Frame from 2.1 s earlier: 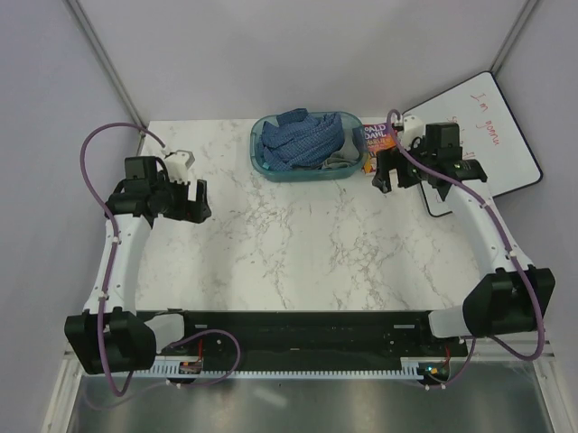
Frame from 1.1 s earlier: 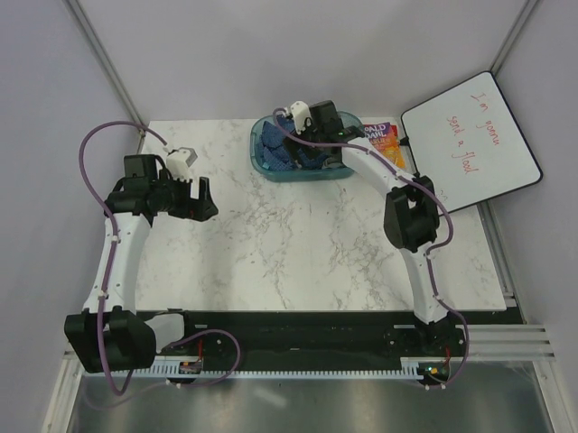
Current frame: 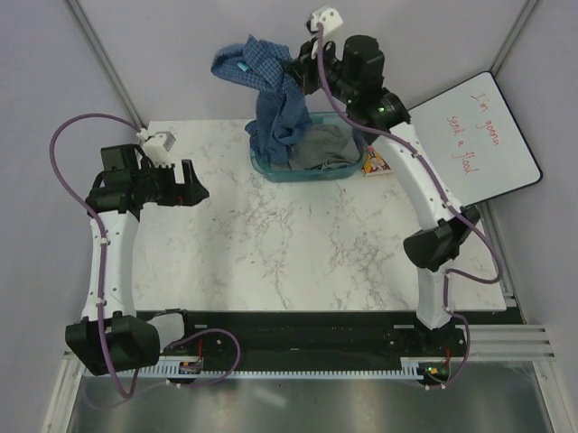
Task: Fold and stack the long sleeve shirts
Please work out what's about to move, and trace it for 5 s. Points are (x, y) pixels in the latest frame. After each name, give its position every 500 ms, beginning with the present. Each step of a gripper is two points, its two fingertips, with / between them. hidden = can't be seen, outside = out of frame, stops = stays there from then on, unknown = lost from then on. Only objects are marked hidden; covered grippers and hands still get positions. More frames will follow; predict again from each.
blue checked long sleeve shirt: (271, 99) (261, 152) (291, 232) (314, 267) (314, 267) (315, 267) (318, 265) (304, 264) stops
robot's left gripper: (181, 192)/(207, 193) (169, 180)/(194, 177) (189, 200)/(212, 211) (233, 256)/(243, 276) (212, 257)/(212, 257) (223, 221)/(236, 238) (231, 267)/(234, 274) (207, 202)/(220, 213) (260, 260)/(260, 284) (286, 267)/(282, 291) (305, 280)/(303, 287)
robot's right gripper: (284, 66)/(284, 66) (238, 20)/(238, 20) (379, 206)/(407, 204) (362, 224)/(385, 208) (375, 251)/(389, 230) (367, 247)/(379, 227) (364, 261)/(370, 247) (345, 286)/(347, 274) (365, 242)/(373, 229) (391, 223)/(403, 215) (398, 218)/(410, 213)

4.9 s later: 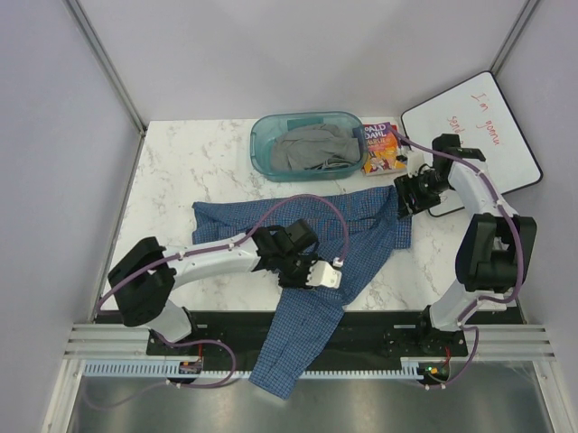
blue checked long sleeve shirt: (303, 263) (316, 263) (334, 320) (332, 319) (332, 319) (332, 319) (332, 318) (331, 313) (331, 305) (331, 299) (336, 303)
robot's left gripper: (305, 278)/(302, 288) (340, 291)/(340, 291) (341, 290)/(330, 319) (233, 253)/(240, 268) (229, 251)/(235, 269) (240, 282)/(242, 300) (248, 268)/(248, 268) (265, 213)/(265, 213) (265, 186)/(265, 186) (262, 153)/(262, 153) (306, 251)/(305, 255)
robot's right gripper: (398, 218)/(411, 213) (404, 198)/(404, 198) (406, 215)/(420, 208) (392, 263)/(396, 255) (371, 230)/(371, 230) (372, 239)/(378, 229) (369, 248)/(378, 233) (351, 237)/(362, 215) (347, 256)/(356, 234) (356, 238)/(356, 238) (364, 196)/(364, 196)

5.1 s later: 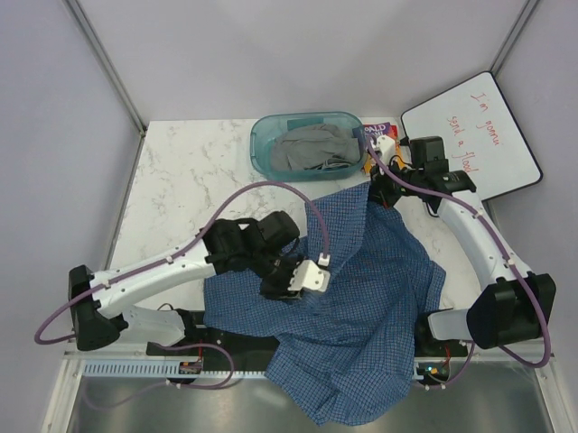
blue checked long sleeve shirt: (338, 305) (337, 303) (337, 301) (328, 287) (321, 273) (321, 272) (322, 272) (324, 271) (322, 269) stops
robot's left gripper: (298, 288)/(294, 301) (232, 255)/(235, 267) (224, 254)/(226, 267) (223, 215)/(223, 215) (218, 183)/(225, 193) (228, 257)/(229, 271) (225, 278)/(225, 278) (240, 223)/(240, 224) (226, 240)/(227, 247) (220, 274)/(220, 274) (229, 250)/(229, 252)
robot's right gripper: (363, 196)/(363, 196) (364, 198)/(364, 198) (367, 196)/(367, 196) (372, 182)/(372, 182) (375, 159)/(375, 159) (376, 160)/(376, 160) (375, 165)/(375, 165) (375, 164)/(375, 164) (375, 164)/(375, 164) (376, 160)/(376, 160) (376, 158)/(376, 158)

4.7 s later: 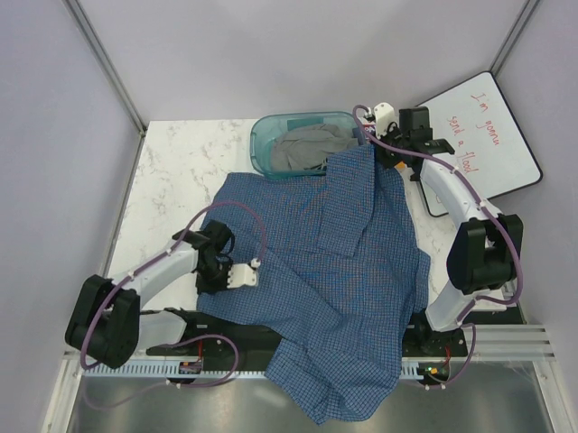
robot's left gripper: (213, 292)/(213, 292) (232, 248)/(232, 249) (212, 283)/(212, 283) (229, 222)/(231, 232) (232, 227)/(236, 235) (223, 178)/(233, 188) (227, 166)/(236, 174) (232, 161)/(239, 173) (239, 168)/(244, 178) (242, 175)/(242, 176) (242, 176)/(242, 176)
robot's right gripper: (376, 158)/(376, 158) (376, 156)/(376, 156) (373, 144)/(373, 144) (373, 162)/(373, 162) (375, 166)/(376, 165) (399, 174)/(417, 163) (354, 221)/(363, 208) (343, 233)/(352, 220) (346, 231)/(346, 231) (346, 222)/(346, 222) (347, 220)/(347, 220)

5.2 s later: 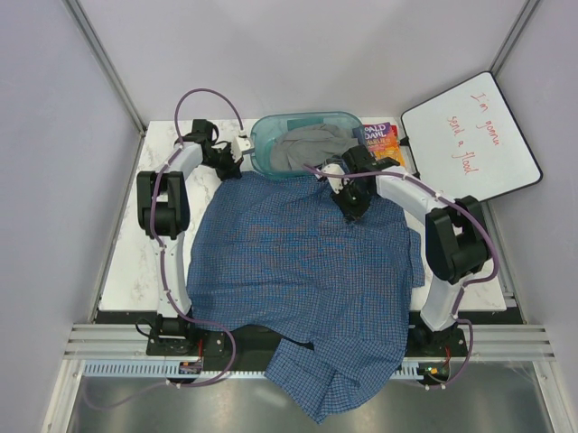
blue checked long sleeve shirt: (309, 270) (309, 270) (309, 269) (309, 269) (309, 273) (309, 286) (309, 292) stops
robot's left gripper: (242, 176)/(242, 176) (242, 175)/(243, 177) (243, 176)/(243, 176) (237, 170)/(237, 170) (223, 182)/(223, 182) (218, 205)/(218, 205) (217, 221)/(217, 221) (211, 230)/(210, 238) (212, 202)/(216, 216) (218, 220)/(220, 224) (208, 215)/(212, 220)
robot's right gripper: (348, 220)/(348, 219) (347, 214)/(347, 214) (350, 208)/(350, 208) (376, 164)/(376, 164) (404, 173)/(404, 173) (409, 212)/(409, 212) (398, 226)/(398, 226) (362, 239)/(362, 239) (322, 250)/(328, 227) (377, 232)/(384, 226) (383, 222)/(389, 216)

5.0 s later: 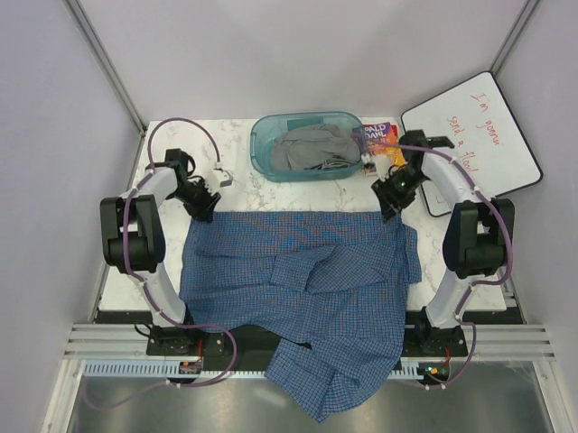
robot's left gripper: (208, 215)/(212, 220) (209, 196)/(213, 202) (207, 199)/(213, 206) (201, 205)/(207, 211) (204, 206)/(212, 214) (203, 202)/(212, 211) (202, 214)/(202, 214) (239, 188)/(249, 212) (241, 198)/(258, 223) (235, 208)/(254, 229) (237, 215)/(254, 236)
robot's right gripper: (383, 221)/(389, 216) (388, 208)/(393, 203) (387, 223)/(390, 221) (391, 203)/(391, 203) (390, 192)/(391, 191) (387, 190)/(400, 181) (393, 231)/(404, 226) (388, 217)/(400, 212) (341, 254)/(341, 223) (319, 278)/(304, 256) (293, 249)/(293, 249)

